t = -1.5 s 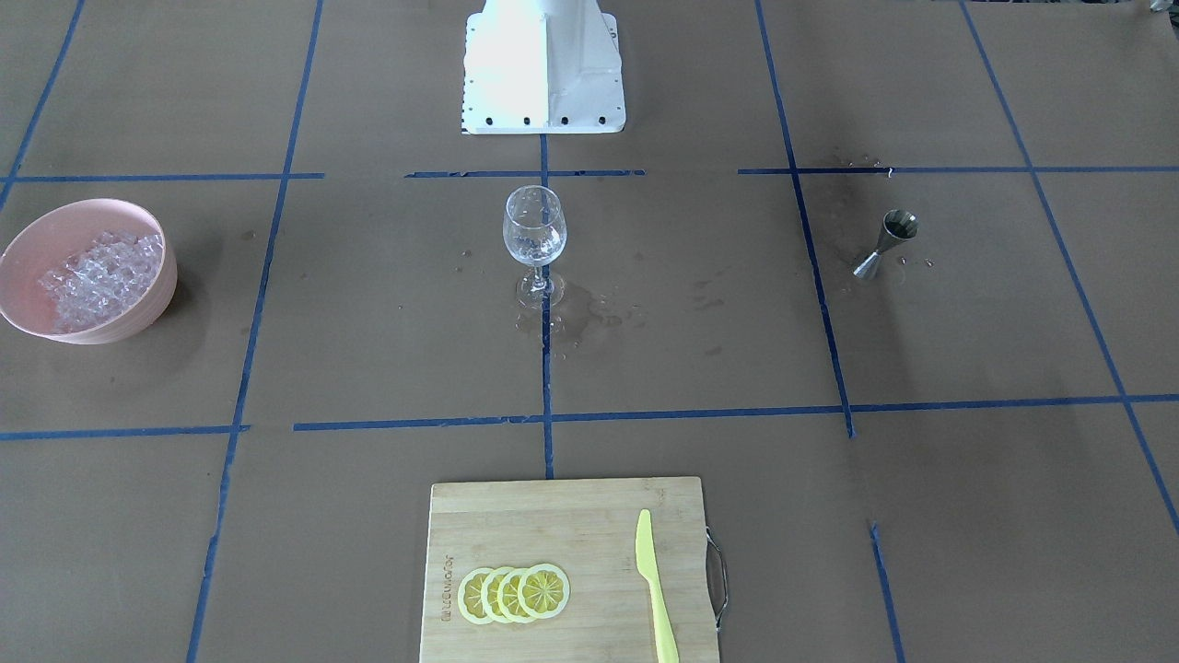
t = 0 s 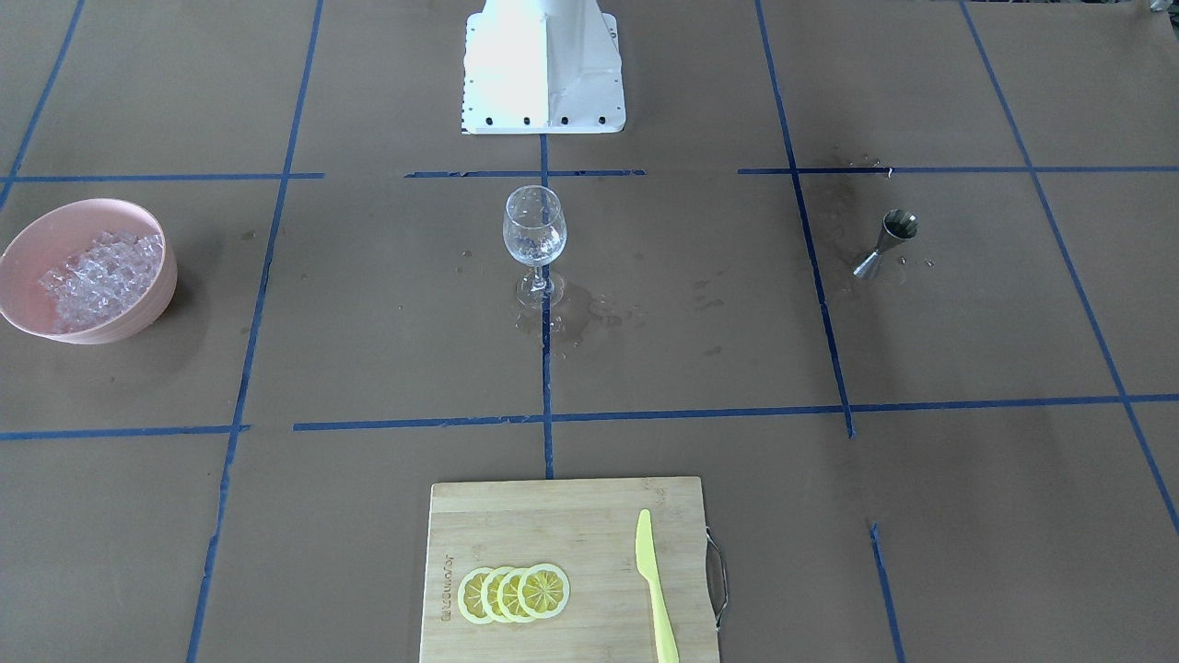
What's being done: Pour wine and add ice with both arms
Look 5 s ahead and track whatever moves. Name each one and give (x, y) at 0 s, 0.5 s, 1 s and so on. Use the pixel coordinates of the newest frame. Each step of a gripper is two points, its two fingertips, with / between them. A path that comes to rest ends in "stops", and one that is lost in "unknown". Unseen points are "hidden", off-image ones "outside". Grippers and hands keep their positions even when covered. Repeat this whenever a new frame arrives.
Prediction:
robot's left gripper: outside outside outside outside/(1148, 233) (1091, 238)/(1027, 226) (944, 207)/(880, 203) (900, 172)/(840, 177) (871, 171)/(817, 179) (876, 202)/(828, 213) (896, 235)/(851, 245) (893, 254)/(851, 263)

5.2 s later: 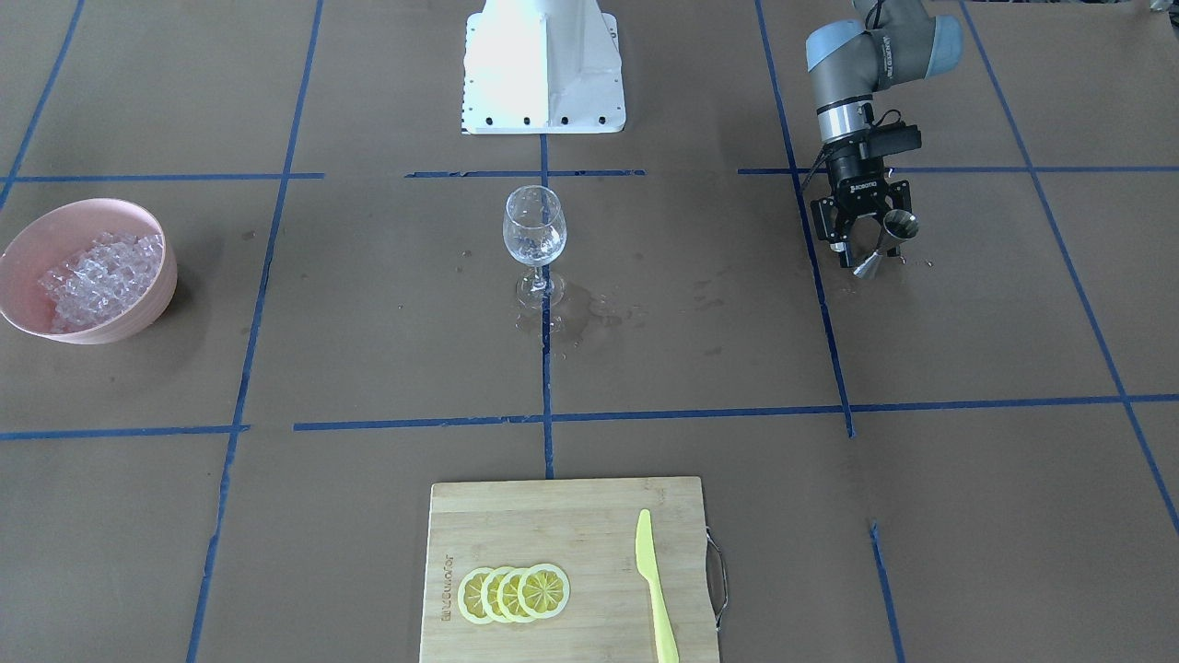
steel jigger: (886, 243) (886, 243) (886, 243) (886, 243) (884, 236) (858, 223) (787, 198) (710, 176) (656, 171) (617, 177) (594, 182)
robot's left gripper: (893, 257)/(850, 267) (897, 260)/(852, 270) (907, 264)/(867, 273) (908, 270)/(878, 277) (899, 270)/(886, 272) (868, 256)/(855, 258) (790, 239)/(775, 239) (711, 213)/(693, 212) (652, 217)/(636, 217) (608, 217)/(595, 217) (594, 217)/(584, 217)

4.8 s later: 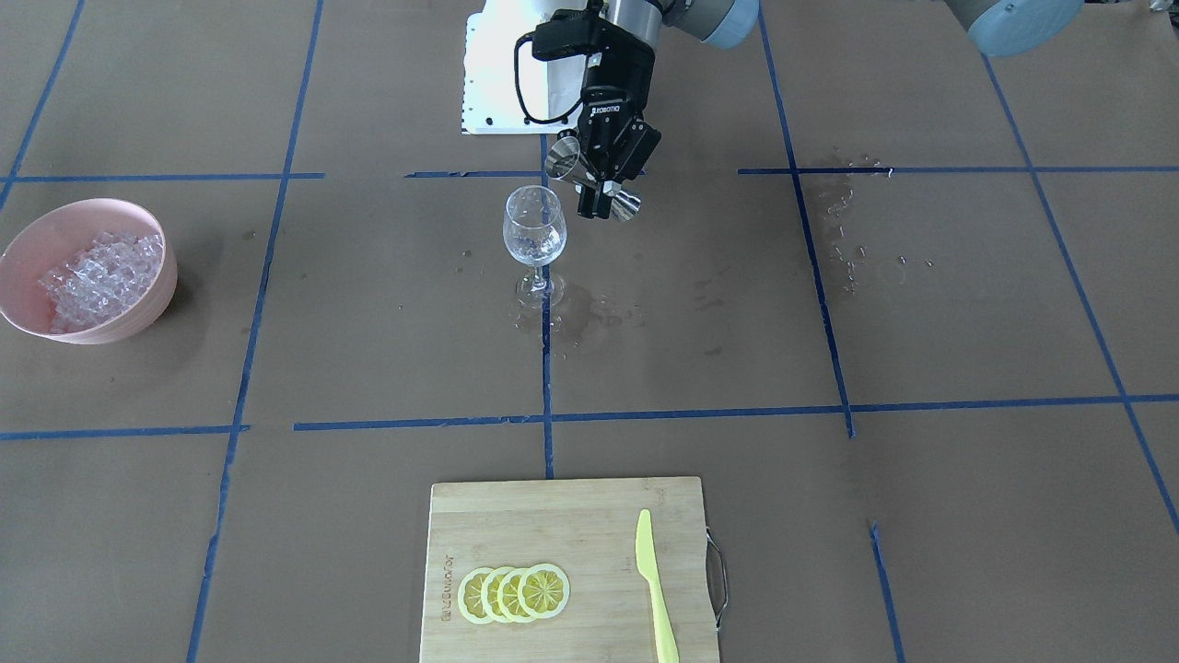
steel jigger: (595, 180) (592, 184) (588, 187) (587, 190) (589, 191) (592, 191) (623, 191) (678, 190) (777, 197) (874, 210) (896, 228)
robot's left gripper: (600, 217)/(588, 217) (588, 216)/(579, 217) (586, 219)/(580, 221) (592, 226)/(590, 228) (598, 231)/(599, 232) (597, 230)/(599, 232) (614, 220)/(610, 222) (696, 229)/(682, 230) (795, 236)/(779, 236) (897, 252)/(881, 252) (942, 267)/(929, 266)
robot's right gripper: outside outside outside outside outside outside outside outside outside (45, 291)/outside (53, 286)/outside

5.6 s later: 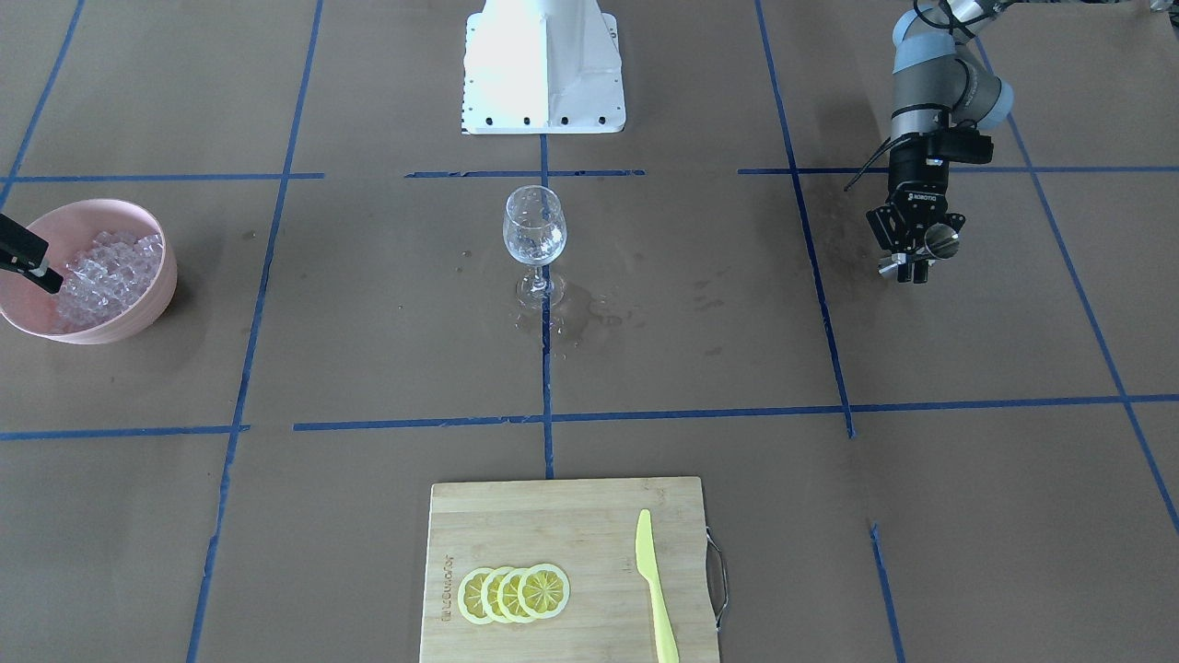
robot's left gripper: (912, 285)/(900, 284) (913, 284)/(899, 283) (910, 284)/(896, 283) (908, 284)/(892, 283) (908, 284)/(888, 283) (912, 283)/(876, 281) (921, 269)/(860, 262) (933, 245)/(874, 231) (984, 232)/(925, 213) (1071, 223)/(1005, 201) (1090, 223)/(1022, 202)
robot's right gripper: (55, 285)/outside (55, 285)/outside (55, 285)/outside (55, 285)/outside (57, 285)/outside (58, 283)/outside (57, 278)/outside (55, 277)/outside (81, 276)/(13, 284) (114, 270)/(49, 270) (117, 269)/(62, 260)

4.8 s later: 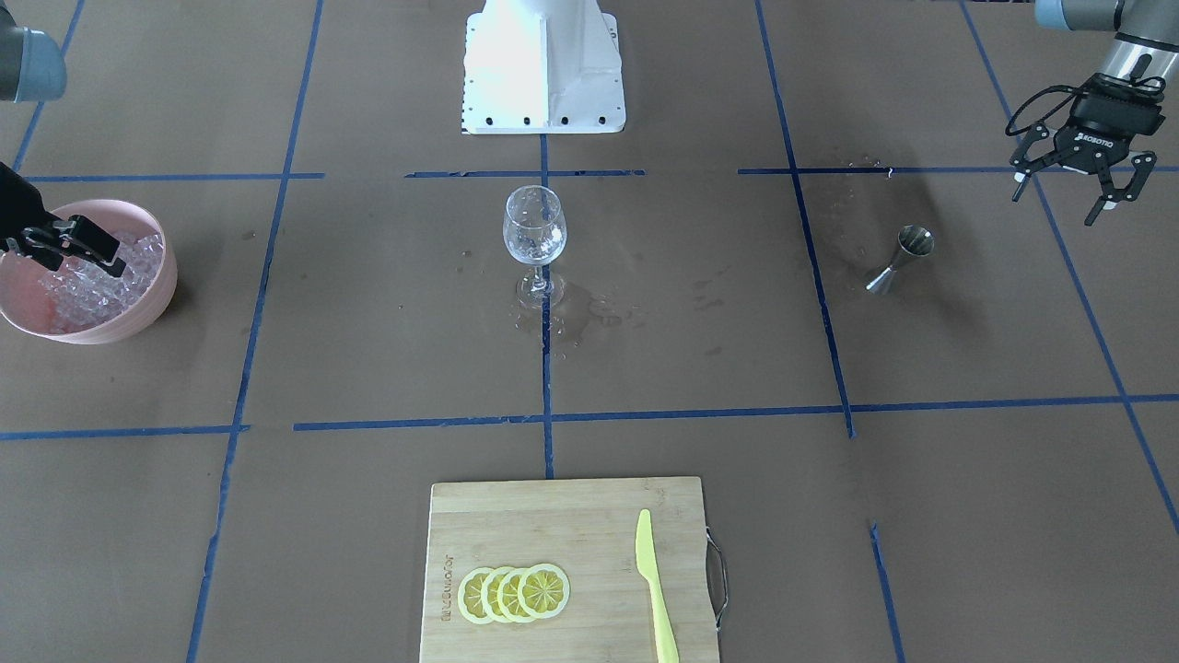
clear ice cube: (103, 269) (103, 269) (103, 269) (181, 260) (275, 250) (374, 229) (480, 191) (537, 184) (535, 217) (534, 241) (534, 241)
robot's left gripper: (1085, 223)/(1018, 201) (1092, 224)/(1023, 202) (1118, 222)/(1046, 201) outside/(1137, 214) outside outside outside outside outside outside outside
robot's right gripper: (117, 270)/(60, 264) (116, 269)/(66, 260) (104, 270)/(89, 268) (107, 259)/(92, 259) (212, 263)/(197, 263) (417, 225)/(402, 223) (538, 174)/(522, 173) (545, 182)/(528, 181) (546, 194)/(503, 189) (423, 206)/(359, 199) (145, 260)/(66, 260)

